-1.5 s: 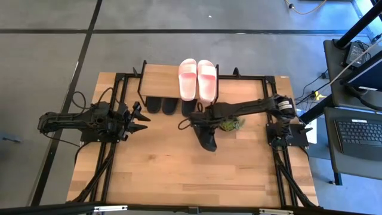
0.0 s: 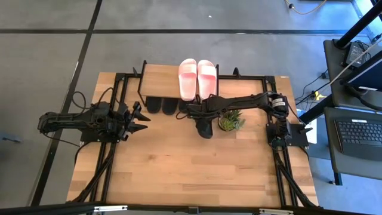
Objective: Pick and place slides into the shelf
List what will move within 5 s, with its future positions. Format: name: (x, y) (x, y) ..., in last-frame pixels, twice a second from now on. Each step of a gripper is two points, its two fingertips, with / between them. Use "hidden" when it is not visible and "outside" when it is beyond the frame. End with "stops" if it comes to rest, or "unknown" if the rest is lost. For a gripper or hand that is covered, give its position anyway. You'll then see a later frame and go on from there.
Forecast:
black slide sandal: (202, 118) (203, 119) (203, 120) (203, 120) (203, 120) (203, 119) (203, 119) (203, 117) (203, 113) (203, 108) (204, 100)
robot's left gripper: (150, 121)/(148, 127) (150, 121)/(148, 127) (150, 125)/(147, 130) (157, 130)/(154, 136) (163, 134)/(162, 140) (175, 140)/(173, 145) (193, 143)/(192, 148) (203, 148)/(202, 154) (202, 136)/(203, 141) (202, 127)/(203, 132) (201, 117)/(202, 122)
robot's right gripper: (206, 113)/(206, 111) (205, 116)/(207, 113) (203, 122)/(205, 116) (198, 137)/(198, 130) (210, 132)/(209, 126) (219, 128)/(218, 122) (220, 128)/(219, 122) (222, 127)/(220, 122) (225, 126)/(224, 120) stops

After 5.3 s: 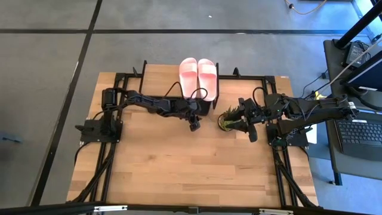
robot's left gripper: (200, 114)/(202, 119) (200, 113)/(202, 118) (203, 117)/(204, 122) (191, 105)/(191, 111) (164, 96)/(164, 102) (145, 102)/(144, 108) (139, 104)/(138, 110) (146, 108)/(145, 113) (150, 110)/(149, 115) stops
robot's right gripper: (225, 126)/(224, 120) (225, 126)/(224, 120) (225, 126)/(224, 120) (225, 126)/(224, 120) (227, 126)/(225, 120) (239, 118)/(238, 112) (247, 121)/(245, 115) (251, 121)/(249, 116) (249, 125)/(246, 119) (248, 127)/(245, 121) (245, 128)/(242, 123)

